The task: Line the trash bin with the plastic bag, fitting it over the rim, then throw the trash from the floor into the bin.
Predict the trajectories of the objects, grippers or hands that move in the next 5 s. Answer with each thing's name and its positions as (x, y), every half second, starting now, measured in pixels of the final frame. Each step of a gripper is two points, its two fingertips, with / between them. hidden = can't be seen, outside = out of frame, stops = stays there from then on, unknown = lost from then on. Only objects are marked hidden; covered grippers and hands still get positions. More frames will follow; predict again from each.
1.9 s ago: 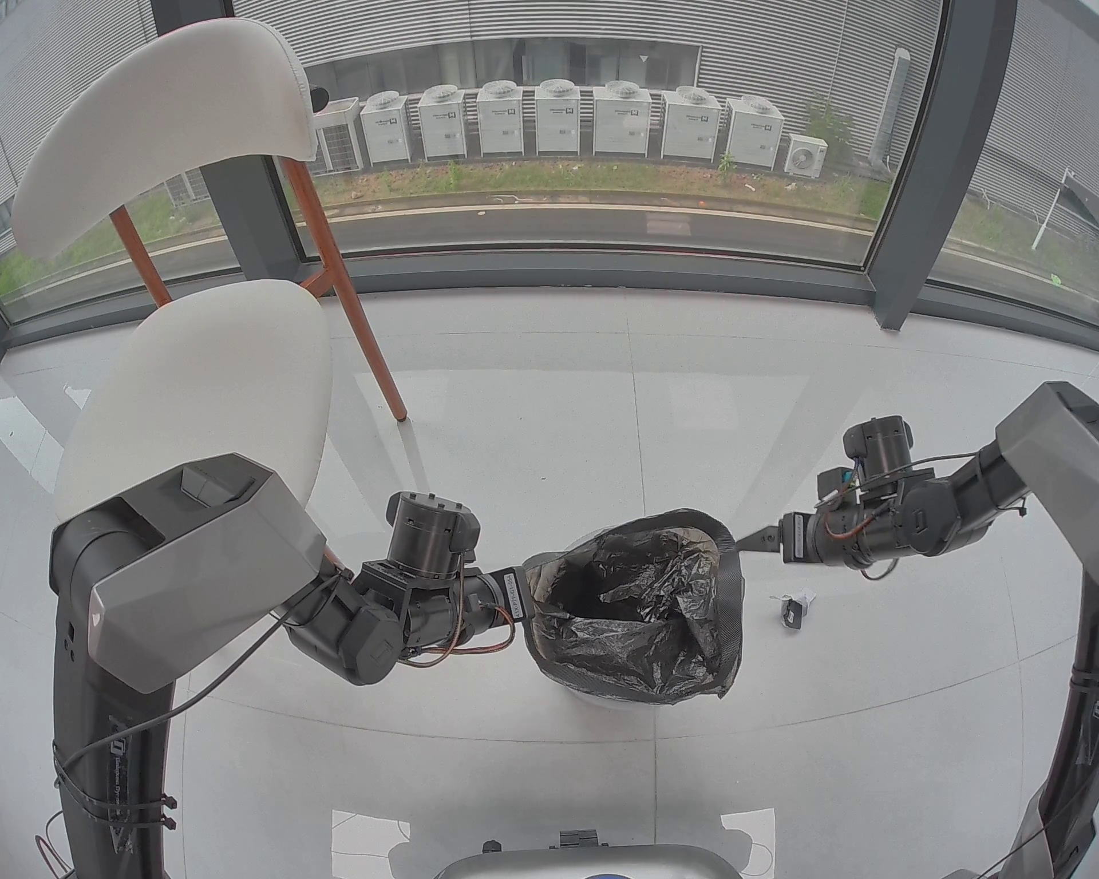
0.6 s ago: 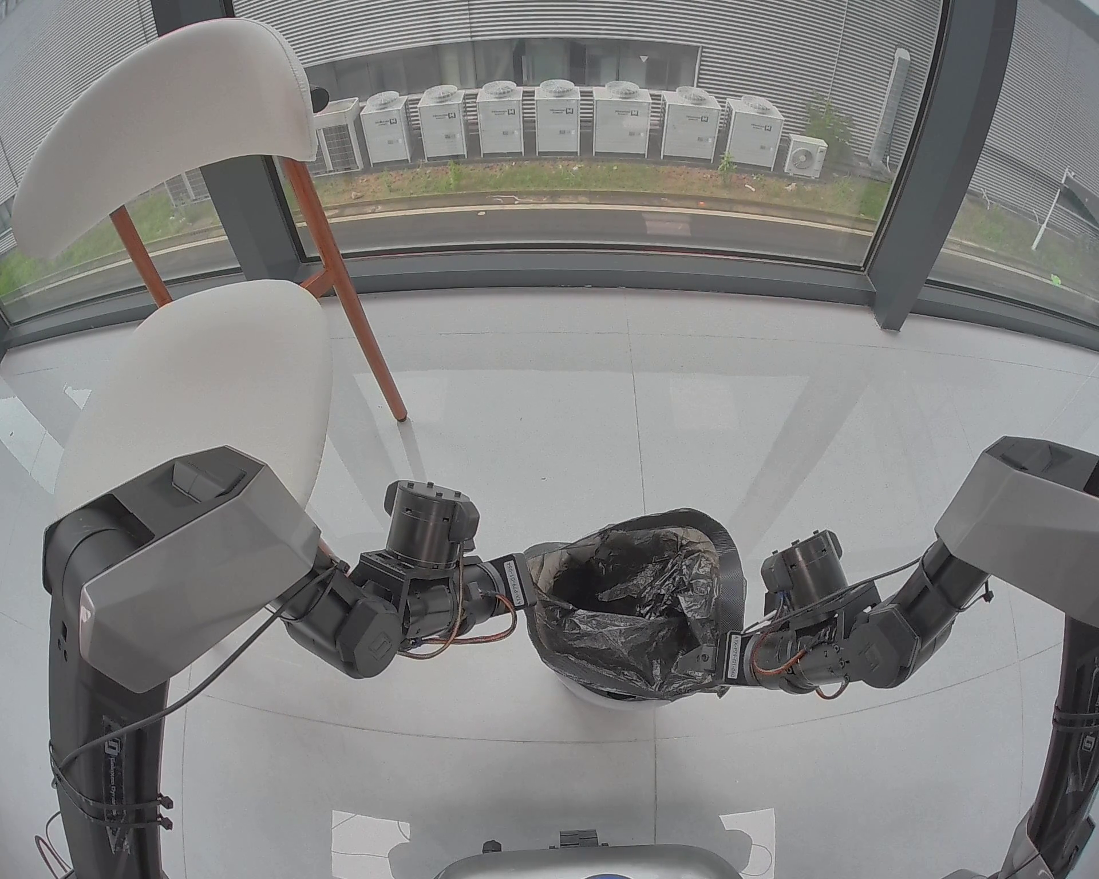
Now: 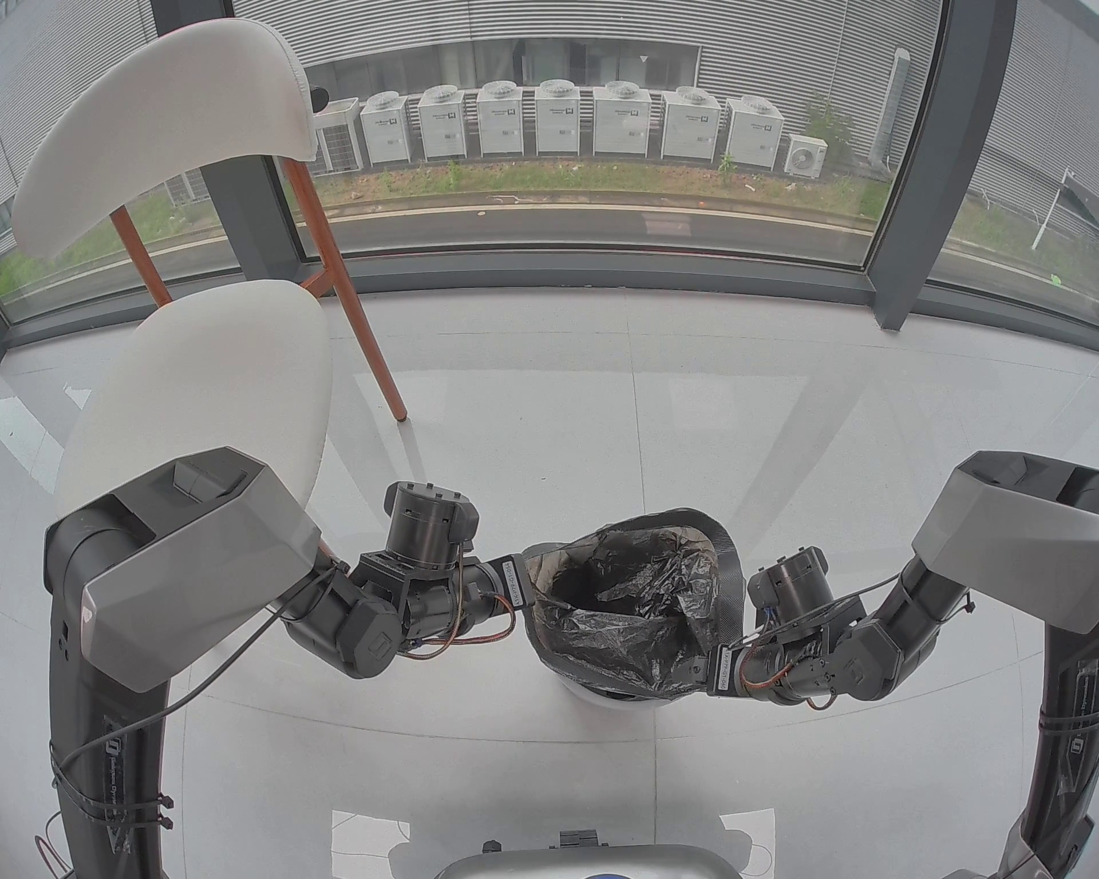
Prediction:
black plastic bag: (635, 606) (629, 606) (622, 608) (618, 618) (613, 629) stops
robot's left gripper: (519, 580)/(522, 579) (519, 580)/(522, 579) (516, 582)/(520, 581) (511, 583)/(515, 582) (492, 603)/(496, 603) (492, 623)/(495, 622) (500, 613)/(503, 613) stops
robot's right gripper: (677, 672)/(748, 680) (676, 681)/(735, 687) (694, 694)/(697, 694) (695, 695)/(698, 695) (690, 715)/(694, 715) (686, 719)/(689, 719) (686, 721)/(689, 721) (684, 721)/(706, 720) (666, 665)/(739, 672) (669, 549)/(733, 572) (655, 556)/(717, 586)

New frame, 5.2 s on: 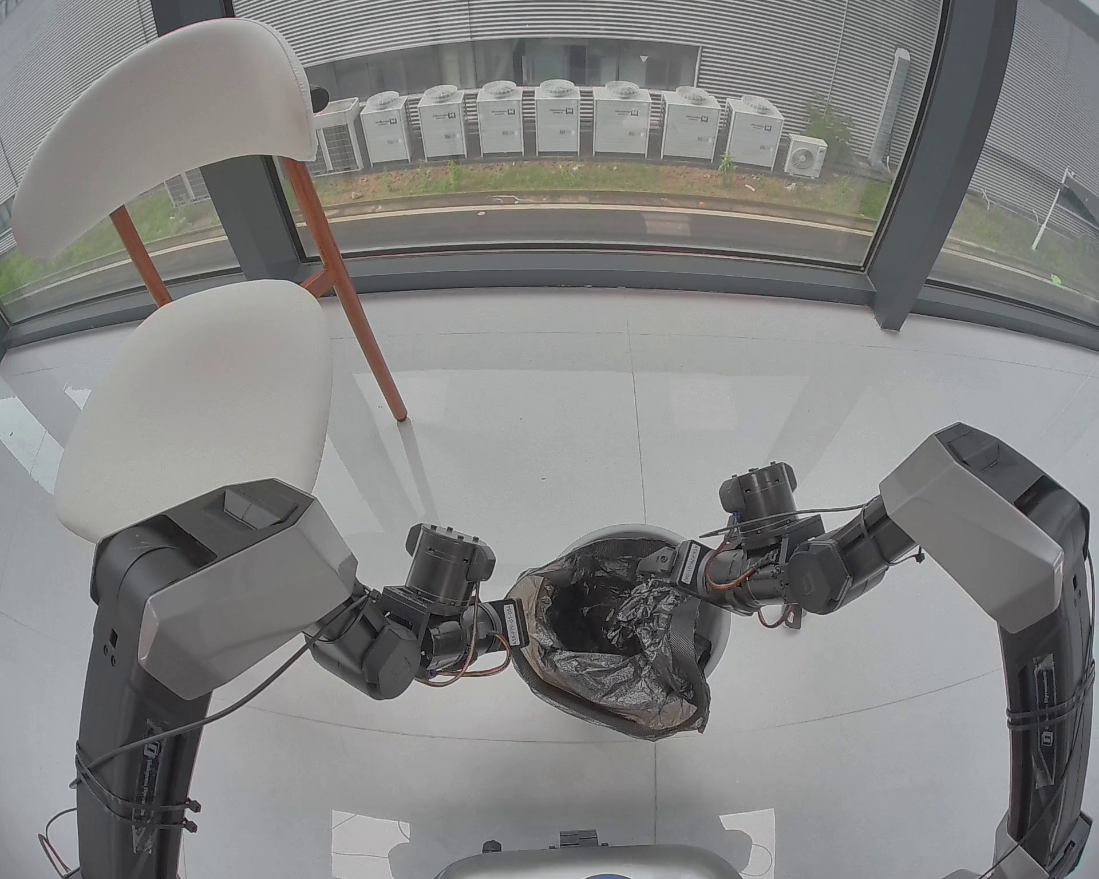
black plastic bag: (613, 637) (615, 637) (625, 609) (630, 611) (634, 612) (639, 613) stops
robot's left gripper: (503, 619)/(506, 618) (503, 617)/(506, 616) (505, 612)/(508, 611) (512, 594)/(516, 594) (523, 598)/(527, 598) stops
robot's right gripper: (643, 563)/(706, 591) (667, 574)/(674, 577) (698, 527)/(701, 528) (721, 521)/(723, 522) (732, 518)/(734, 519) (737, 534)/(741, 535) (724, 545)/(781, 563) (699, 607)/(761, 618) (715, 614)/(723, 615) (732, 606)/(735, 606) (746, 625)/(749, 625)

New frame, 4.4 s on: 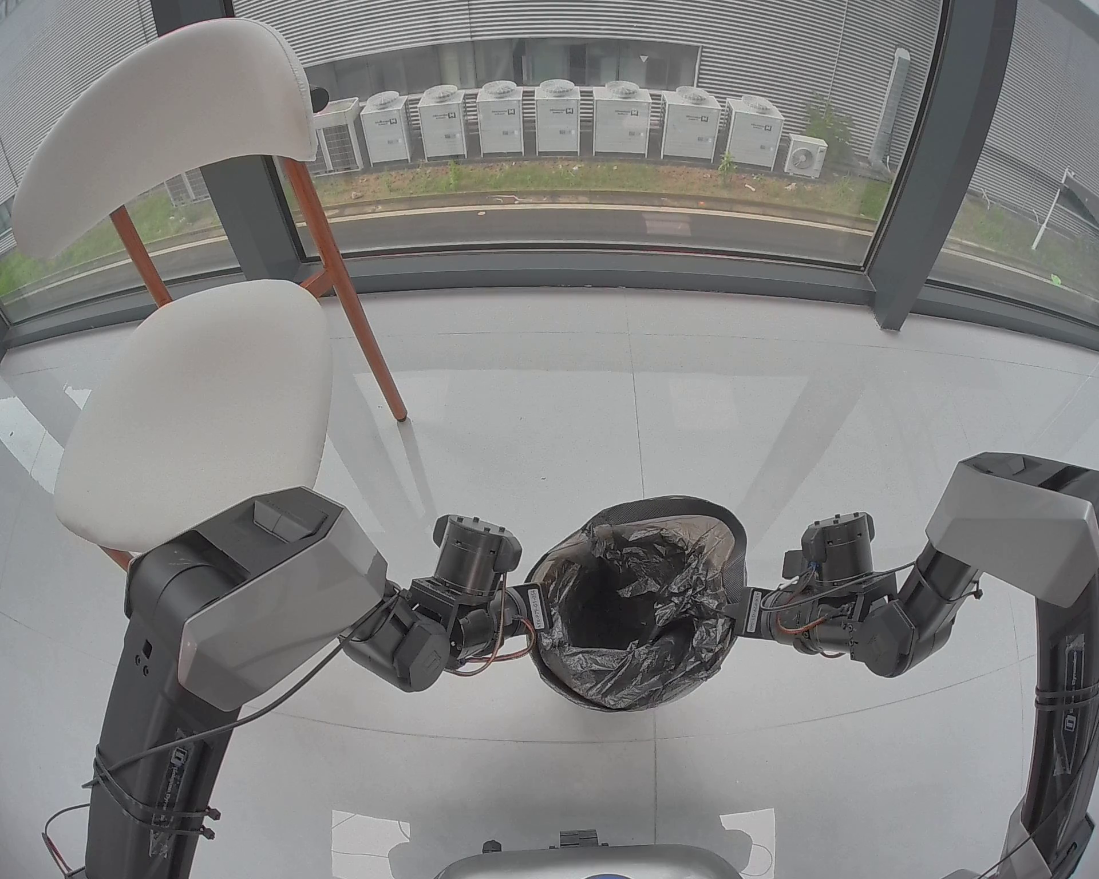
robot's left gripper: (524, 599)/(528, 599) (522, 599)/(526, 598) (522, 596)/(525, 596) (521, 596)/(525, 595) (523, 595)/(526, 595) (520, 592)/(523, 591) (519, 590)/(523, 589) (484, 591)/(559, 574) (521, 536)/(589, 500) (564, 510)/(630, 468) (591, 529)/(657, 484)
robot's right gripper: (728, 606)/(731, 607) (747, 619)/(750, 619) (739, 617)/(742, 617) (727, 625)/(762, 626) (726, 607)/(784, 611) (734, 591)/(791, 597) (736, 585)/(793, 592) (740, 584)/(798, 591) (742, 574)/(799, 581) stops

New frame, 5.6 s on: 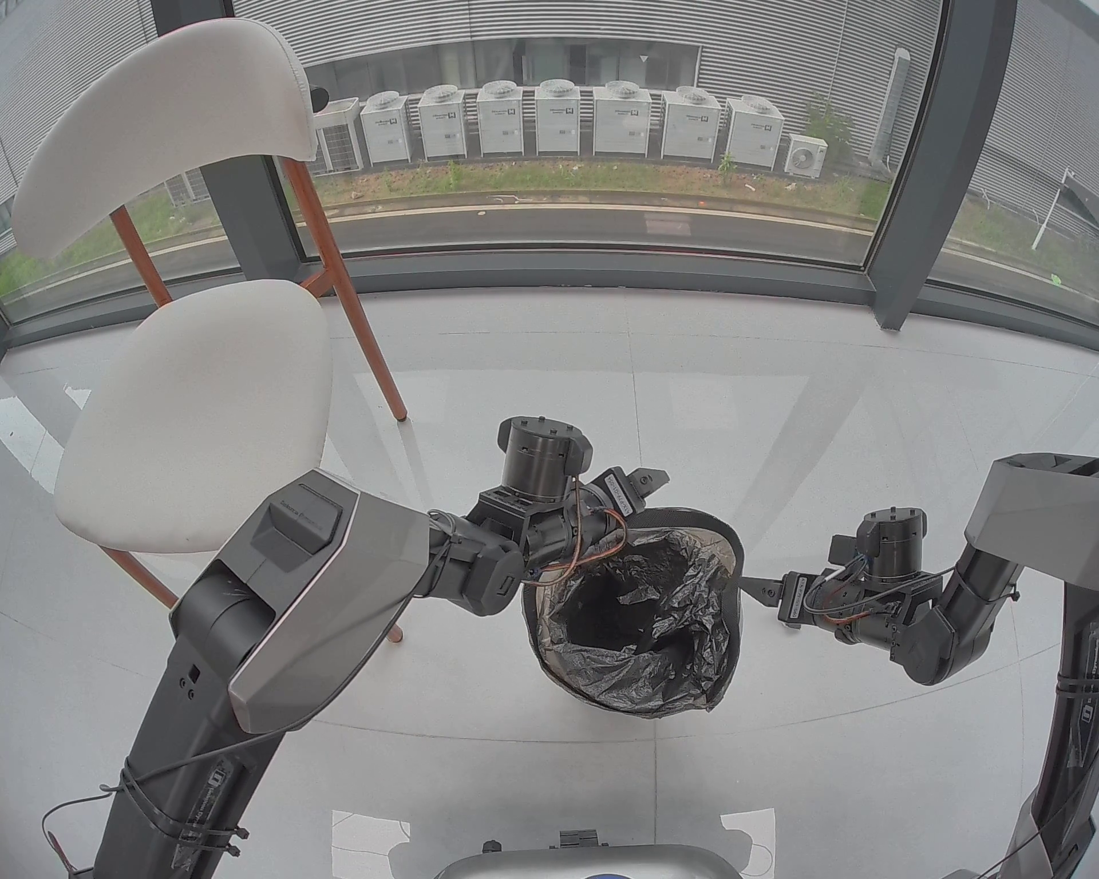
black plastic bag: (635, 611) (635, 611) (635, 611) (635, 611) (635, 611) (633, 611) (622, 613) (548, 616) (464, 618) (386, 616) (373, 608)
crumpled black and white paper: (793, 609) (793, 609) (793, 609) (793, 609) (793, 609) (792, 609) (785, 611) (737, 618) (678, 623) (616, 627) (616, 609)
robot's left gripper: (599, 517)/(659, 475) (574, 511)/(631, 469) (555, 448)/(610, 394) (449, 505)/(528, 468) (312, 602)/(393, 588) (243, 628)/(317, 619) (239, 637)/(312, 629) (241, 638)/(314, 630) (245, 642)/(317, 632) (245, 638)/(317, 628) (239, 621)/(309, 600)
robot's right gripper: (743, 577)/(801, 583) (746, 576)/(804, 582) (754, 575)/(812, 581) (796, 584)/(854, 592) (863, 582)/(918, 592) (911, 599)/(963, 608) (913, 600)/(966, 607) (909, 602)/(962, 609) (906, 606)/(959, 611) (902, 609)/(956, 614) (886, 622)/(942, 626)

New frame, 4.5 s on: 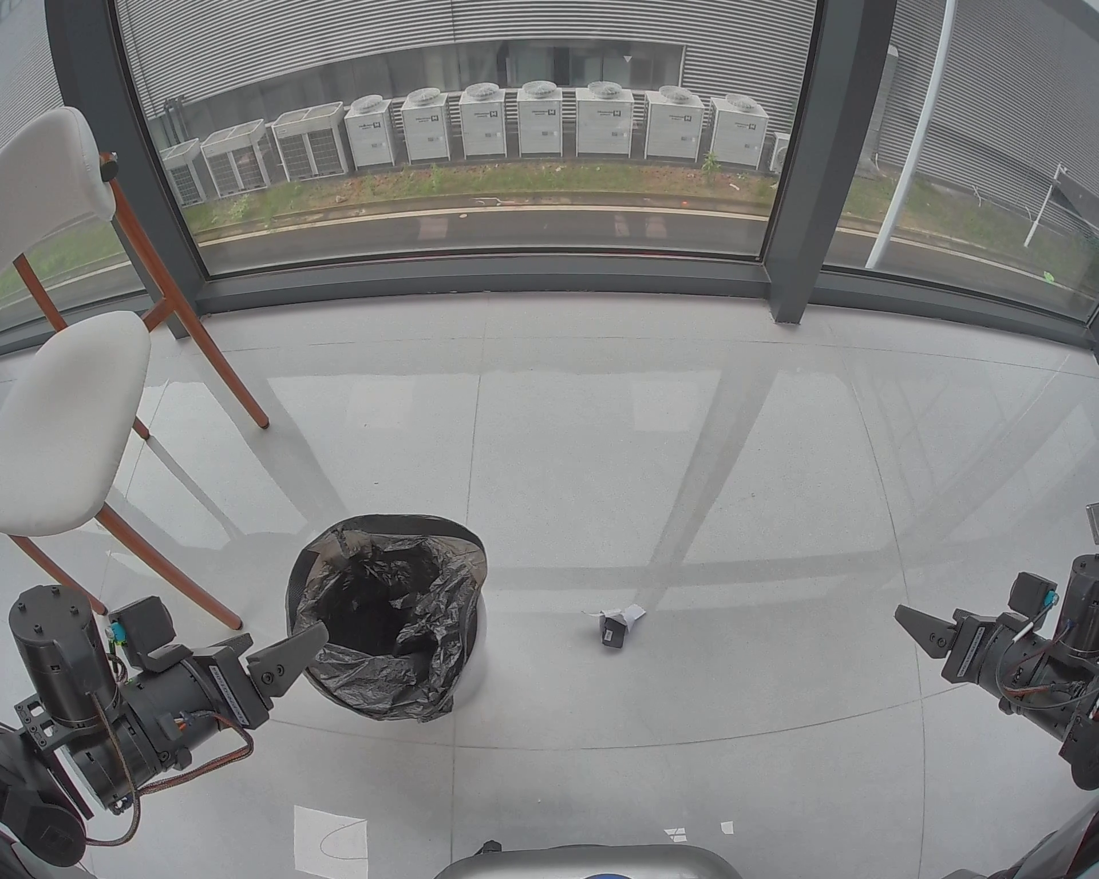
black plastic bag: (386, 616) (373, 608) (360, 599) (347, 590) (334, 581) (321, 572) (308, 563) (295, 555) (287, 549) stops
crumpled black and white paper: (616, 627) (616, 609) (615, 590) (614, 572) (614, 554) (613, 536) (612, 518) (612, 500) (611, 489) (609, 489) (613, 464)
robot's left gripper: (245, 638)/(317, 628) (239, 621)/(309, 600) (253, 636)/(324, 620) (239, 612)/(308, 589) (215, 595)/(279, 565) (214, 586)/(278, 554) (209, 576)/(274, 542) (194, 474)/(251, 430) (188, 432)/(239, 386) stops
robot's right gripper: (902, 609)/(956, 614) (886, 622)/(942, 626) (858, 623)/(915, 621) (763, 583)/(830, 577) (683, 538)/(754, 525) (636, 508)/(709, 485) (592, 488)/(664, 454) (582, 485)/(652, 447) (567, 511)/(634, 465) (573, 508)/(622, 473) (606, 468)/(610, 465)

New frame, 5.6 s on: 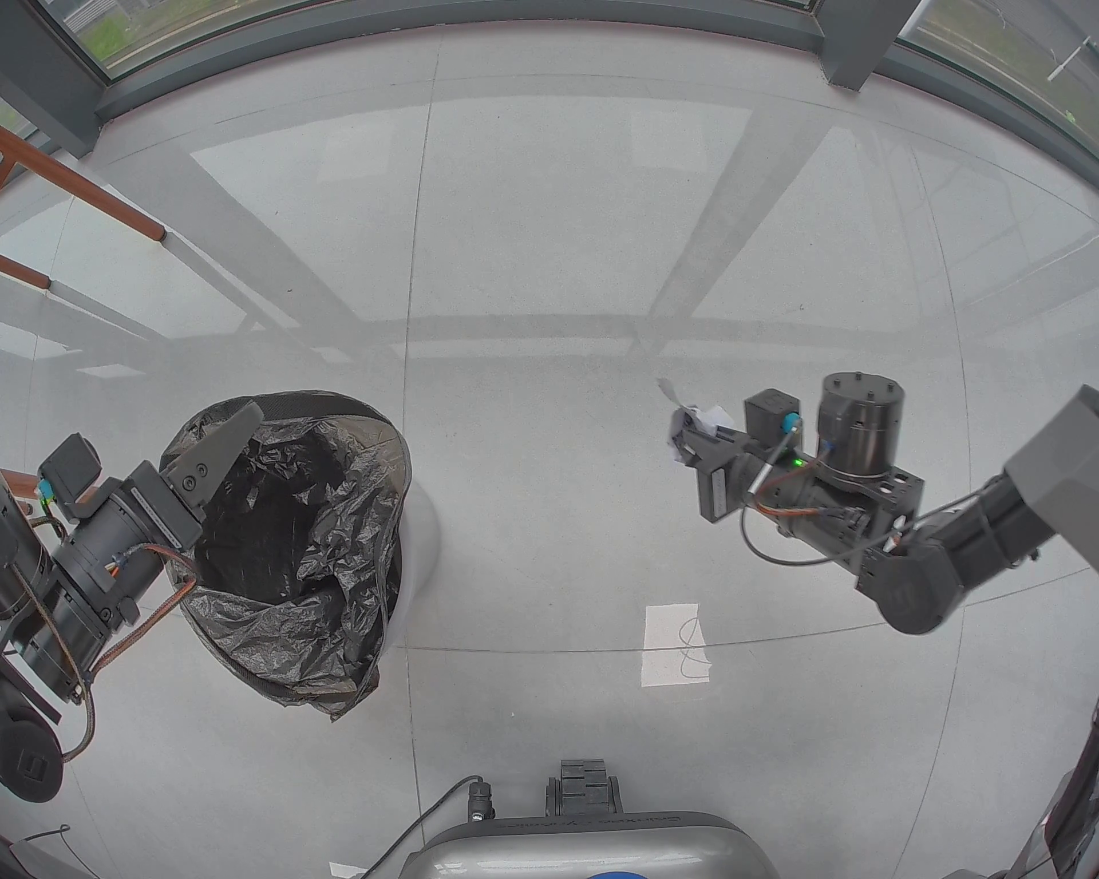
black plastic bag: (287, 549) (287, 549) (301, 559) (316, 569) (330, 579) (344, 588) (356, 602) (361, 608) (361, 609) (379, 593) (419, 551)
crumpled black and white paper: (697, 433) (855, 472) (859, 476) (864, 480) (868, 484) (872, 488) (873, 490) (871, 494) (868, 496) (850, 502) (811, 516)
robot's left gripper: (198, 452)/(251, 412) (222, 505)/(285, 476) (234, 505)/(298, 476) (236, 509)/(299, 478) (240, 513)/(303, 483) (240, 519)/(303, 490) (239, 521)/(302, 491) (233, 540)/(296, 513) stops
robot's right gripper: (688, 429)/(693, 427) (851, 473)/(856, 471) (882, 457)/(887, 455) (881, 457)/(885, 455) (876, 486)/(880, 484) (876, 490)/(880, 488) (874, 489)/(879, 487) (873, 495)/(878, 492) (868, 497)/(873, 495) (865, 496)/(869, 494) (821, 522)/(825, 519)

